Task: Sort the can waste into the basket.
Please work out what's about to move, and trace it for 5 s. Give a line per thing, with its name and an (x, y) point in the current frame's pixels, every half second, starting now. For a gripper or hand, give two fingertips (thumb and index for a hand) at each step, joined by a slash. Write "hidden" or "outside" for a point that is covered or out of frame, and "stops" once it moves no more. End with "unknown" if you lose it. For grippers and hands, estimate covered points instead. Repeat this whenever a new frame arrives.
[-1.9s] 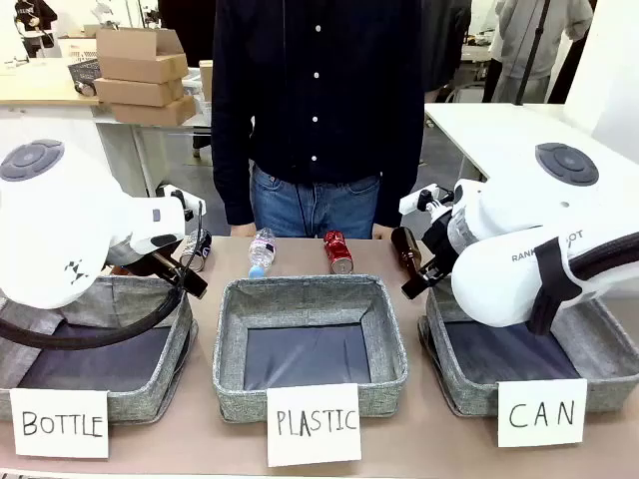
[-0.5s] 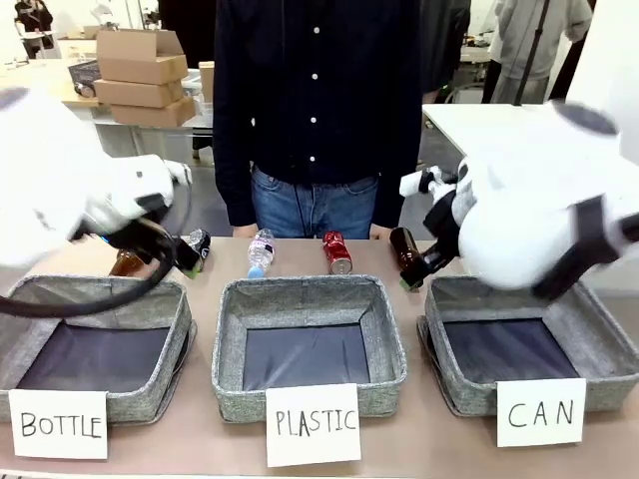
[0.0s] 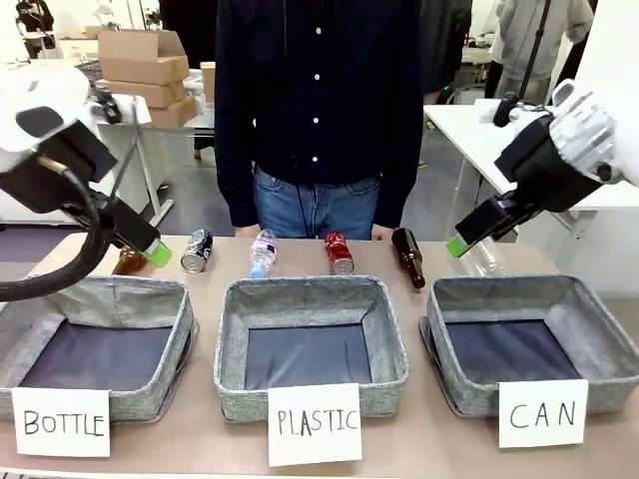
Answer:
large clear plastic bottle: (477, 249) (477, 249) (477, 249) (477, 249) (474, 236) (433, 140) (330, 64) (294, 193) (290, 310) (300, 352) (303, 350)
hand on the left: (259, 247)/(251, 256) (258, 245)/(250, 254) (258, 245)/(250, 254) (258, 246)/(250, 255) (257, 246)/(249, 255) (255, 245)/(247, 254) (254, 244)/(246, 253) (249, 243)/(241, 252) (242, 239)/(234, 248) (229, 233)/(222, 243) (217, 230)/(209, 242)
hand on the right: (373, 242)/(383, 252) (372, 239)/(382, 250) (380, 239)/(388, 248) (448, 217)/(467, 227) (447, 234)/(481, 236) (412, 147)/(438, 134) (337, 75)/(339, 67) (304, 189)/(329, 219) (294, 303)/(328, 334) (323, 293)/(345, 306) (351, 237)/(359, 241)
robot's left gripper: (162, 260)/(126, 243) (159, 246)/(137, 241) (42, 149)/(74, 197) (26, 122)/(62, 178) (16, 117)/(58, 176) (50, 131)/(73, 183) (174, 184)/(144, 204) (185, 208)/(153, 223) (192, 230)/(158, 232) (208, 249)/(176, 243) (211, 258)/(180, 253)
robot's right gripper: (487, 236)/(449, 249) (488, 214)/(455, 211) (564, 149)/(584, 87) (568, 143)/(593, 74) (579, 136)/(611, 64) stops

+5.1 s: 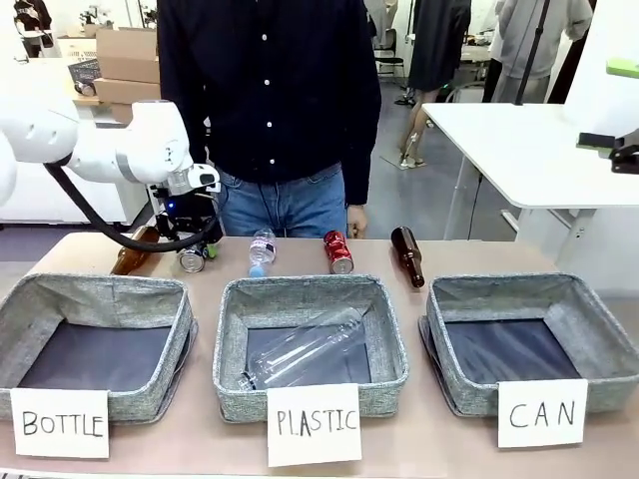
black Pepsi can: (196, 250) (197, 250) (197, 247) (167, 233) (142, 231) (164, 241) (342, 229) (506, 275) (505, 333) (518, 367) (532, 368)
small water bottle with blue cap: (262, 252) (262, 252) (262, 252) (261, 252) (271, 229) (292, 182) hidden hidden hidden hidden hidden
hand on the left: (216, 231)/(208, 242) (220, 232)/(212, 242) (251, 235)/(243, 243) (267, 246)/(246, 250) (278, 236)/(266, 228) (279, 202)/(301, 176) outside outside outside outside outside
hand on the right: (350, 237)/(358, 241) (345, 237)/(354, 242) (363, 238)/(371, 246) (367, 239)/(376, 247) stops
robot's left gripper: (210, 258)/(185, 255) (206, 258)/(199, 257) (211, 254)/(196, 254) (204, 221)/(190, 225) (128, 279)/(130, 276) (151, 254)/(150, 253) (354, 237)/(357, 219) (519, 292)/(527, 272) (513, 307)/(522, 274) (516, 306)/(523, 274) (458, 318)/(459, 291)
robot's right gripper: (577, 138)/(609, 66) (577, 138)/(609, 66) (577, 138)/(609, 66) (577, 138)/(608, 66) (577, 137)/(608, 66) (580, 134)/(612, 62) outside outside outside outside outside

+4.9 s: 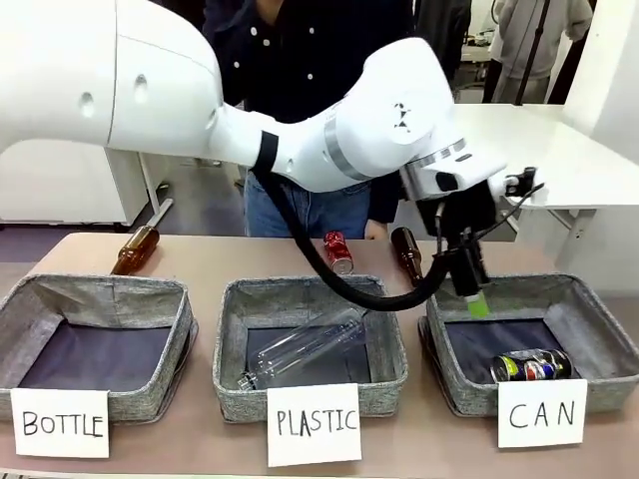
small water bottle with blue cap: hidden hidden hidden (257, 232) (248, 355) stops
amber glass bottle: (134, 252) (134, 252) (134, 252) (134, 252) (134, 252) (134, 252) (134, 252) (134, 252) (134, 252) (145, 240) (202, 180)
hand on the left: outside outside outside (282, 227)/(237, 235) (283, 317)/(254, 346) (269, 237)/(254, 246) (226, 242)/(213, 250) (202, 245)/(179, 249) (177, 247)/(146, 248) (169, 237)/(130, 238) (225, 182)/(187, 193)
hand on the right: (366, 239)/(376, 249) (367, 239)/(377, 249) (368, 241)/(378, 249) (373, 237)/(382, 244) (373, 237)/(383, 241) (358, 238)/(368, 245) (346, 238)/(356, 245) (351, 238)/(361, 245) (356, 238)/(366, 246) (360, 238)/(370, 246) outside
robot's left gripper: (480, 315)/(483, 287) (365, 285)/(354, 269) (140, 142)/(167, 179) (34, 135)/(102, 180) (44, 130)/(108, 175) stops
robot's right gripper: outside outside (505, 143)/(501, 92) (477, 169)/(477, 117) (483, 161)/(483, 109) (475, 177)/(461, 134) (416, 197)/(374, 185) (416, 197)/(374, 185) (417, 199)/(375, 192) (372, 221)/(332, 214) (363, 243)/(326, 241)

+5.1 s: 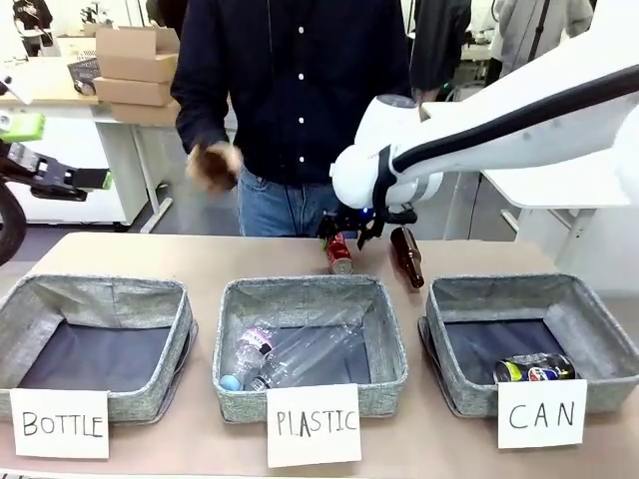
black Pepsi can: (535, 369) (535, 369) (535, 369) (535, 369) (535, 369) (535, 369) (535, 369) (542, 368) (552, 366) stops
dented red can: (338, 252) (338, 252) (340, 252) (342, 251) (355, 231) (466, 249) (507, 290) (508, 322) (482, 349) stops
amber glass bottle: (214, 168) hidden hidden (151, 236) (73, 353) (96, 364) stops
hand on the left: (236, 171)/(199, 184) outside outside (183, 223)/(131, 231) (96, 348)/(48, 345) (150, 218)/(133, 236) (199, 240)/(188, 252) (220, 249)/(211, 258) (223, 247)/(214, 256) (244, 245)/(236, 254) (245, 245)/(236, 254)
hand on the right: outside outside outside outside outside (353, 239)/(362, 244) (348, 239)/(357, 243) (346, 238)/(355, 242) (346, 238)/(355, 242) (381, 205)/(402, 211) (386, 249)/(416, 253)
robot's right gripper: (358, 248)/(322, 246) (348, 257)/(317, 257) (349, 262)/(327, 264) (346, 261)/(331, 263) (358, 240)/(342, 242) (475, 263)/(458, 266) (535, 323)/(518, 328) (537, 308)/(506, 313) (536, 286)/(491, 287) (504, 222)/(473, 198) (498, 178)/(488, 134)

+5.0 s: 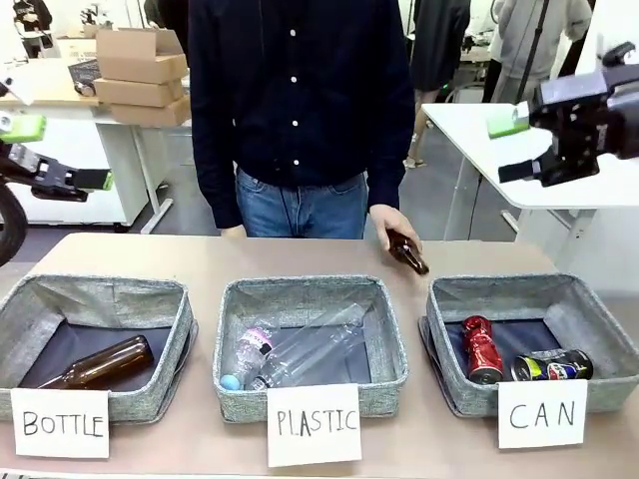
dark brown glass bottle: (405, 249) (344, 42) (327, 2) (327, 2) hidden hidden (66, 346) (70, 352) stops
hand on the left: (245, 245)/(236, 254) (244, 245)/(236, 254) (247, 237)/(239, 246) (243, 20)/(229, 2) outside outside (66, 356)/(37, 341) (73, 275)/(33, 286) (232, 245)/(224, 254) (220, 249)/(212, 258) (216, 249)/(208, 257)
hand on the right: (386, 249)/(416, 253) (334, 46)/(350, 42) (316, 8)/(329, 0) (316, 8)/(329, 0) outside outside (364, 231)/(368, 235) (362, 235)/(366, 238) (352, 237)/(361, 242) (347, 238)/(355, 243) (352, 237)/(361, 242)
robot's right gripper: (498, 178)/(488, 134) (499, 191)/(482, 151) stops

